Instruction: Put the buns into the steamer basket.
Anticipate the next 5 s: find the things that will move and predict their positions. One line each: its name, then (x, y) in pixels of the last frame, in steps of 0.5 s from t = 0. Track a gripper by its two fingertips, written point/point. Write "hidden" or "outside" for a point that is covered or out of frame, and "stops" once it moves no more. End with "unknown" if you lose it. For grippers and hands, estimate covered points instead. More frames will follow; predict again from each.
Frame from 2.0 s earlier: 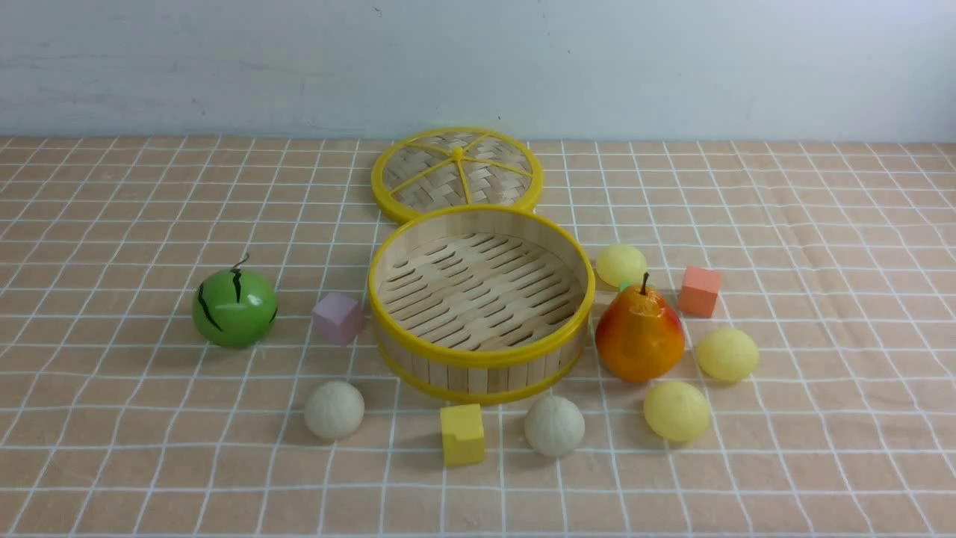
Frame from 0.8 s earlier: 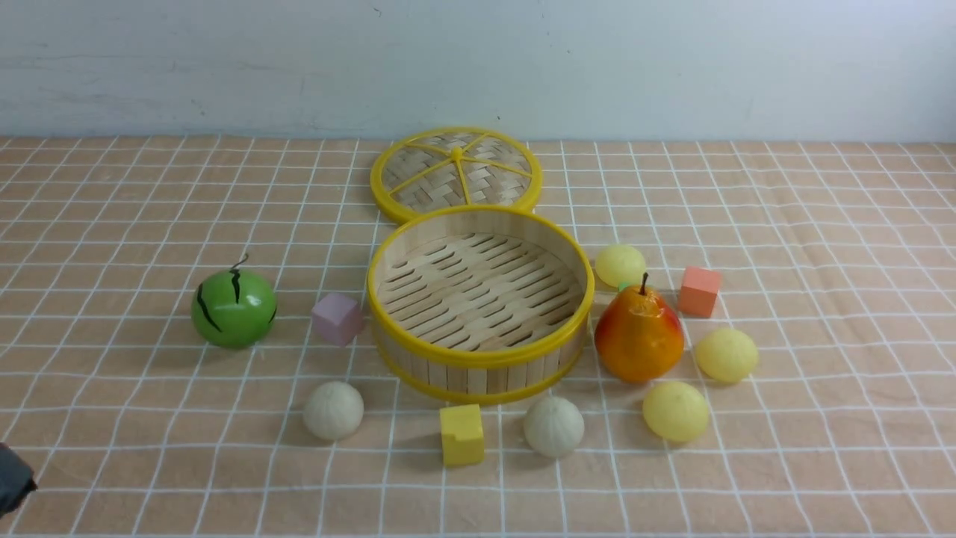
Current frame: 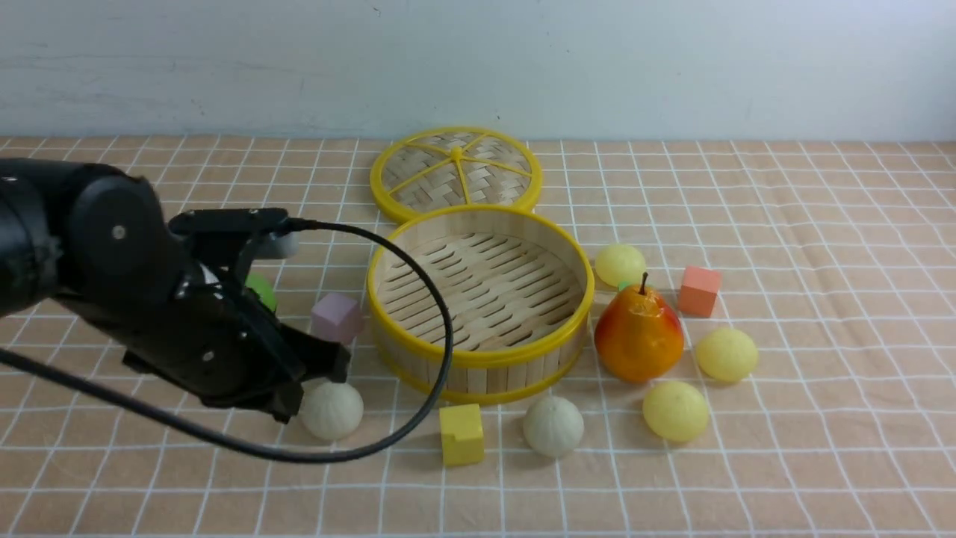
white bun: (333, 409) (333, 409) (331, 408) (386, 339) (417, 311) stops
robot's left gripper: (294, 398)/(295, 398) (327, 372)/(365, 377) (346, 389)/(353, 391) (418, 256)/(418, 257) (406, 245)/(455, 261) (314, 212)/(314, 212) (180, 452)/(180, 452) (180, 477)/(180, 477) (186, 495)/(186, 495) stops
robot's right gripper: outside outside outside outside outside outside outside outside outside (757, 453)/(757, 453) (538, 405)/(571, 391)

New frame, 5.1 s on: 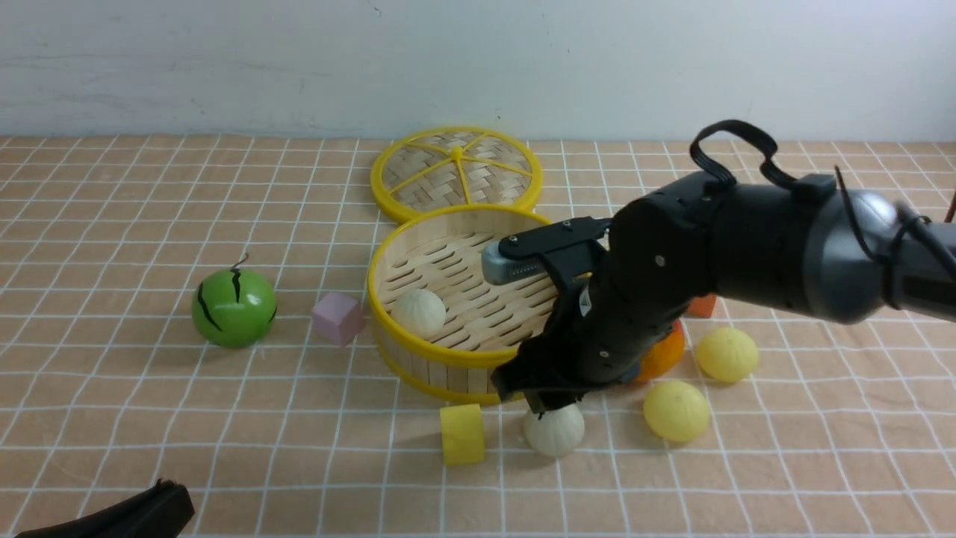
white bun: (554, 426) (556, 427) (535, 366) (507, 344) (490, 330) stops
yellow bun: (677, 411) (677, 411) (677, 411) (677, 411) (677, 411) (677, 411) (674, 395) (651, 325) (580, 276) (548, 293) (542, 297)
robot's right gripper: (530, 403)/(566, 388) (525, 422)/(557, 410) (535, 360)/(536, 359) (484, 307)/(508, 298) (639, 293)/(694, 266) (663, 388)/(704, 381) (653, 395)/(684, 387) (676, 338)/(676, 338) (563, 250)/(566, 250) (542, 284)/(553, 282) (631, 226)/(678, 210)

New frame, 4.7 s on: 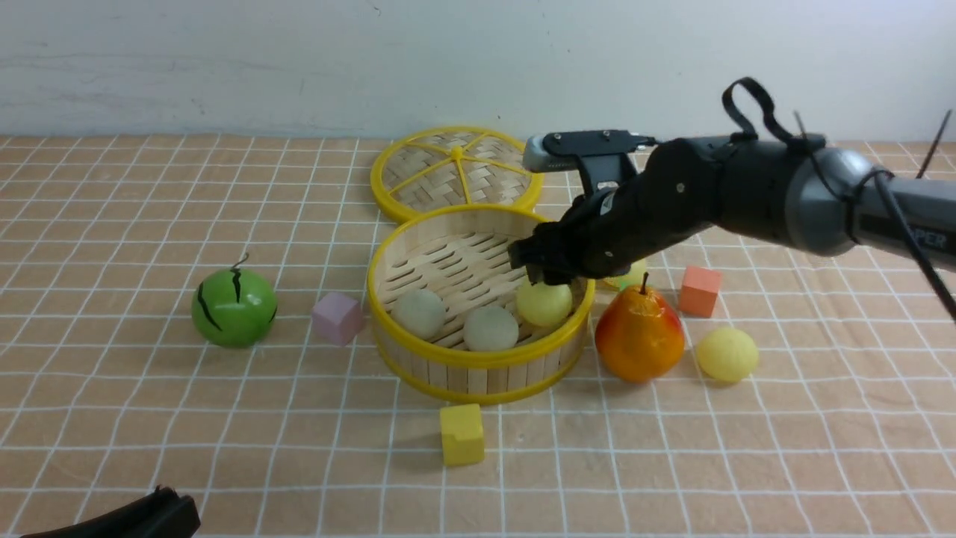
yellow bun: (727, 354) (727, 354) (727, 354) (732, 327) (547, 260) (471, 267) (459, 279) stops
yellow bun: (620, 266) (620, 266) (620, 266) (620, 266) (620, 266) (620, 266) (620, 266) (620, 266) (626, 261) (613, 241) (513, 218)
robot's right gripper: (530, 272)/(562, 267) (749, 294)/(793, 289) (707, 328)/(744, 328) (728, 331)/(730, 331) (535, 204)/(536, 204) (457, 260)/(476, 256) (551, 167)/(596, 154) (618, 229)/(651, 225) (604, 252)/(629, 249) (630, 205)/(631, 205) (491, 191)/(492, 190)

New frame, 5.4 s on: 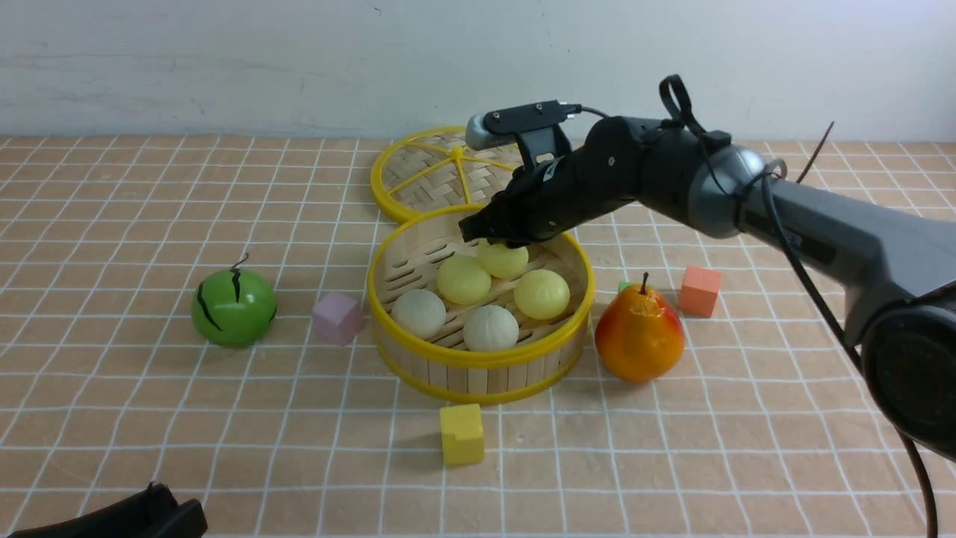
robot's left gripper: (175, 500)/(203, 515) (174, 500)/(205, 516) (174, 500)/(205, 516) (174, 500)/(205, 516) (174, 500)/(205, 516) (174, 501)/(205, 517) (175, 503)/(205, 519) (175, 505)/(205, 521) (30, 524)/(30, 524) outside outside
robot's right gripper: (489, 231)/(494, 230) (484, 233)/(524, 219) (680, 198)/(695, 194) (827, 309)/(828, 309) outside outside outside stops

